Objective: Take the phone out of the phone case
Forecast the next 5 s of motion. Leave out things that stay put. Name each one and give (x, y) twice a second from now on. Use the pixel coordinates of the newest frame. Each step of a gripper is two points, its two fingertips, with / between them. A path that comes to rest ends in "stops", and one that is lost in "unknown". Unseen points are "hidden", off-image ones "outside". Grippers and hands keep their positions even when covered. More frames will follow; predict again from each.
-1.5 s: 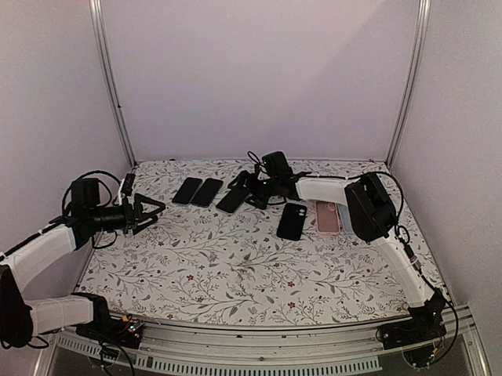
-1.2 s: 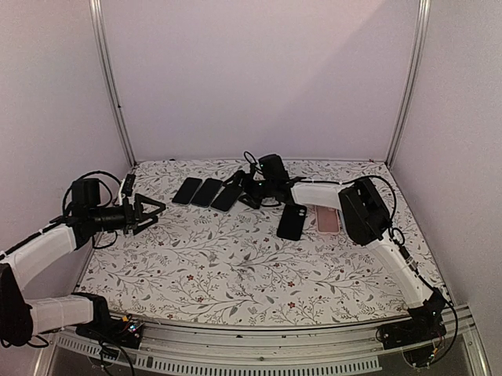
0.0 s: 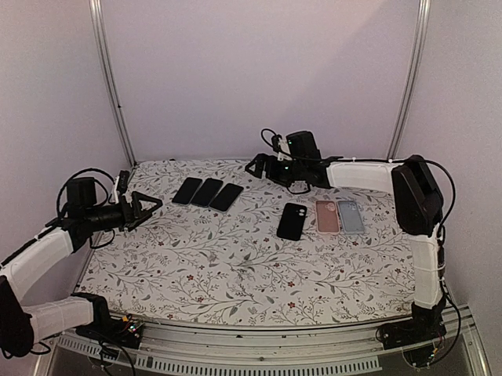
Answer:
robot's left gripper: (151, 213)/(161, 203) (144, 205)/(157, 196) (137, 201)/(153, 193) (132, 198)/(149, 190) (129, 196)/(148, 189) (128, 195)/(147, 188) (116, 199)/(139, 190) (103, 207)/(128, 198) (104, 202)/(130, 198) (119, 191)/(145, 194) (120, 190)/(146, 193)
robot's right gripper: (247, 168)/(268, 176) (295, 161)/(317, 166) (354, 165)/(377, 172) (379, 180)/(403, 187) (394, 188)/(419, 195) (389, 189)/(413, 193) (388, 190)/(413, 193) (385, 192)/(410, 193) (382, 192)/(407, 191) stops

